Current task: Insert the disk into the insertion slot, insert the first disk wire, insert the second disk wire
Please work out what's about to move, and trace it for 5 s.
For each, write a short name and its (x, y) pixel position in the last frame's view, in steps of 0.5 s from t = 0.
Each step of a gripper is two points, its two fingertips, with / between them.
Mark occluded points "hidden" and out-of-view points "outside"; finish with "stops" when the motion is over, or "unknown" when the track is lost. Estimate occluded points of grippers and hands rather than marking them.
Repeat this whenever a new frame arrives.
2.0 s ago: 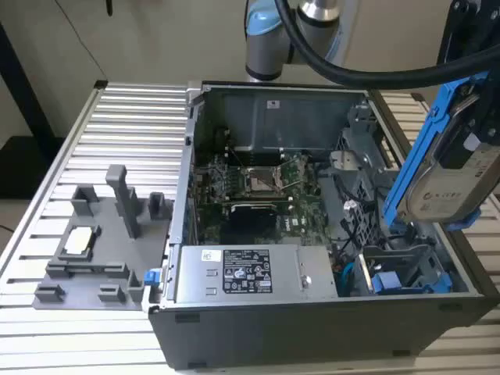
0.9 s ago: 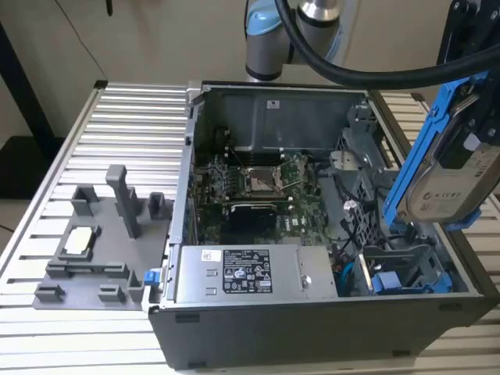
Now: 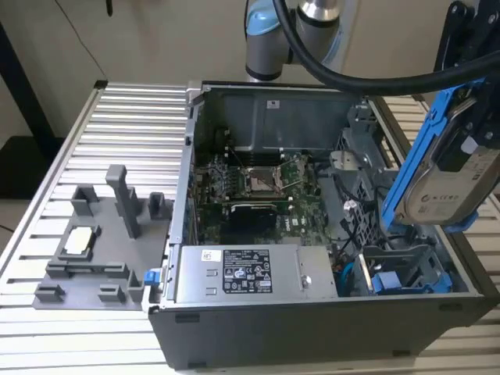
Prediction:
hard disk in blue caddy: (452, 161) (449, 166) (447, 170) (446, 176) (444, 182) (442, 187) (440, 192) (437, 197) (434, 202) (432, 205) (431, 208)
gripper: (422, 157)/(430, 171) (420, 161)/(428, 175) (418, 165)/(426, 179) (418, 171)/(426, 185) (416, 176)/(424, 190) (413, 181)/(420, 195) (410, 185)/(417, 199) (407, 188)/(414, 202) (404, 191)/(410, 205) (402, 194)/(408, 208) (401, 196)/(407, 210)

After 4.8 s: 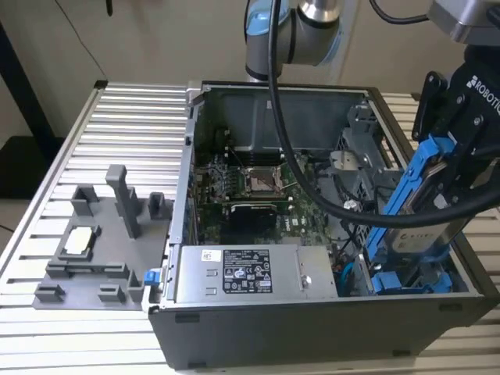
hard disk in blue caddy: (431, 207) (430, 210) (429, 213) (428, 216) (426, 218) (424, 221) (423, 223) (421, 227) (419, 230) (416, 234) (414, 238)
gripper: (401, 195)/(408, 209) (400, 198)/(407, 212) (399, 201)/(406, 215) (399, 203)/(406, 217) (399, 204)/(406, 218) (398, 206)/(405, 220) (396, 208)/(402, 222) (393, 209)/(399, 223) (390, 212)/(396, 226) (387, 217)/(393, 231) (384, 221)/(390, 235)

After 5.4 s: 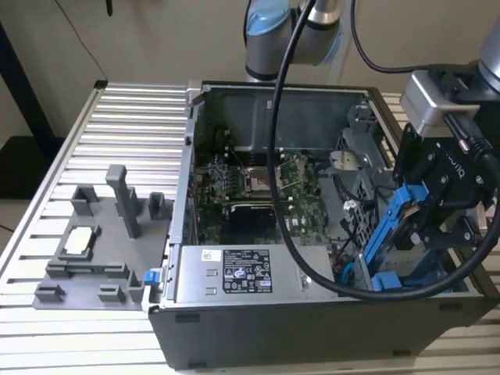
hard disk in blue caddy: (412, 241) (412, 241) (398, 268) (397, 272) stops
gripper: (384, 222)/(390, 236) (384, 222)/(390, 236) (383, 219)/(391, 238) (383, 219)/(391, 238) (383, 219)/(391, 238) (384, 218)/(392, 236) (388, 212)/(396, 230) (390, 208)/(399, 227) (398, 209)/(406, 227) (411, 209)/(420, 227) (420, 207)/(430, 225)

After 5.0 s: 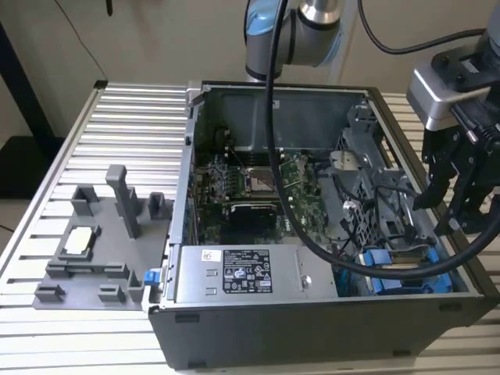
gripper: (420, 207)/(430, 225) (419, 203)/(429, 221) (418, 200)/(428, 218) (415, 197)/(425, 215) (414, 195)/(423, 213) (412, 194)/(421, 211) (411, 195)/(420, 212) (411, 195)/(420, 212) (412, 198)/(418, 209) stops

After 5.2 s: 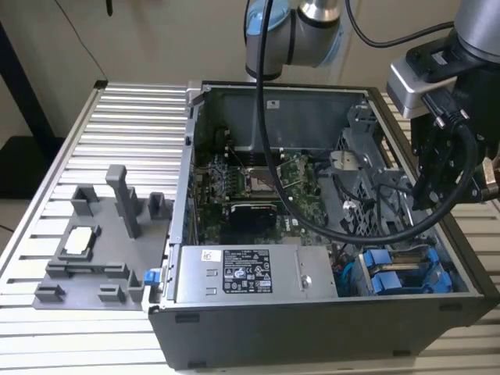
black disk wire: (391, 193) (392, 194) (392, 195) (392, 196) (392, 197) (392, 198) (393, 199) (393, 200) stops
gripper: (414, 201)/(417, 206) (416, 202)/(419, 207) (416, 203)/(419, 209) (416, 205)/(419, 210) (414, 206)/(417, 212) (413, 209)/(416, 214) (413, 212)/(415, 217) (412, 214)/(415, 219) (412, 215)/(414, 220) (413, 217)/(415, 223) (412, 220)/(414, 226)

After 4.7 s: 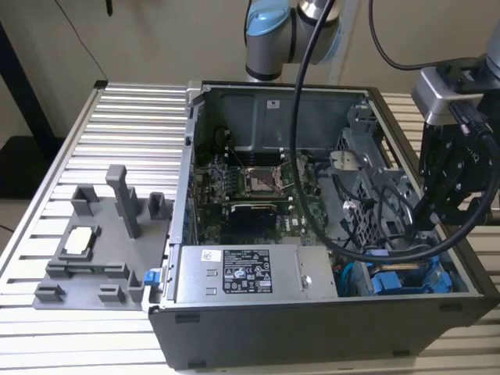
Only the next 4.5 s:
black disk wire: (395, 203) (395, 204) (396, 206) (396, 207) (396, 208) (397, 210) (397, 211) stops
gripper: (413, 219)/(415, 224) (412, 222)/(414, 227) (411, 225)/(413, 230) (411, 227)/(413, 233) (412, 230)/(414, 235) (411, 232)/(413, 237) (410, 233)/(412, 239) (409, 235)/(411, 241) stops

